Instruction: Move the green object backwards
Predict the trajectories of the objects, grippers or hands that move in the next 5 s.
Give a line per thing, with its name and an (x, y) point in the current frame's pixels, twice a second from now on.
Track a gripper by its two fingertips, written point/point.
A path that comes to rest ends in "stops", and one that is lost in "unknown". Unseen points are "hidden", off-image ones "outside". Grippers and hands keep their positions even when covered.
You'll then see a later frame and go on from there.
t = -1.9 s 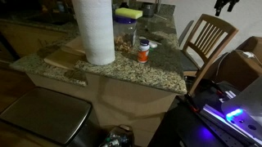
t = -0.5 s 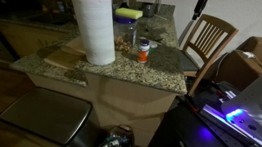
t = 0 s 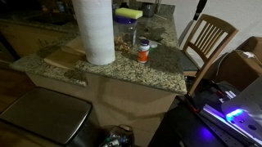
gripper: (196, 17)/(195, 20) (193, 17)/(197, 20) (193, 12)/(194, 17) outside (182, 8)/(194, 5) (188, 12)/(200, 8) outside outside (210, 20)/(222, 19) (194, 27)/(203, 27) (185, 23)/(192, 25)

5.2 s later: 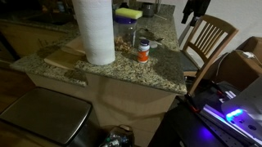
gripper: (183, 23)/(192, 26) (183, 23)/(192, 26) (183, 23)/(192, 26) (180, 24)/(186, 28) (170, 33)/(171, 42) (168, 34)/(167, 41) (167, 34)/(164, 40) (165, 40)/(163, 47) (161, 40)/(158, 46) (161, 41)/(158, 46) (161, 40)/(155, 44)

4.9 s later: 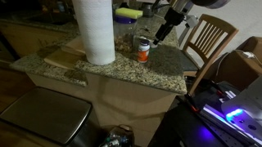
gripper: (161, 40)/(155, 44) (160, 40)/(153, 43) (159, 34)/(149, 34) (165, 11)/(151, 8) (160, 25)/(146, 23) (158, 37)/(145, 36) (160, 40)/(147, 40) (160, 42)/(147, 43) (157, 44)/(146, 44) (156, 45)/(149, 46) (154, 46)/(148, 46)

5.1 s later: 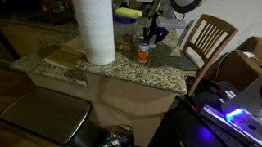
green scrub brush with white handle: (150, 47) (157, 40) (184, 22) (189, 32) (199, 24) (208, 15) (214, 10) hidden hidden hidden hidden
gripper: (154, 46)/(147, 45) (161, 37)/(154, 37) (192, 18)/(185, 17) (195, 33)/(188, 32) (197, 40)/(192, 40) (199, 33)/(196, 33) outside outside outside outside outside

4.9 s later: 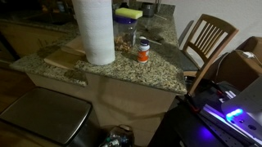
green scrub brush with white handle: hidden hidden hidden hidden hidden hidden hidden hidden (183, 28) (180, 32) (175, 40)
gripper: outside outside outside outside outside outside outside outside (184, 21)/(188, 21) (177, 31)/(180, 33) (175, 35)/(179, 37)

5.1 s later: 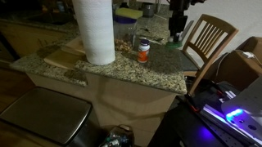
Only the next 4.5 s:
green scrub brush with white handle: (174, 42) (167, 49) (166, 50) (167, 51) (165, 49) (164, 49) (157, 45) (159, 47) (159, 47) (158, 49)
gripper: (172, 39)/(176, 41) (164, 46)/(167, 48) (165, 47)/(167, 49) (166, 46)/(167, 49) (166, 46)/(165, 48) (165, 45)/(163, 48) (160, 42)/(155, 44) (162, 44)/(156, 46) (164, 43)/(157, 45) (164, 48)/(155, 48)

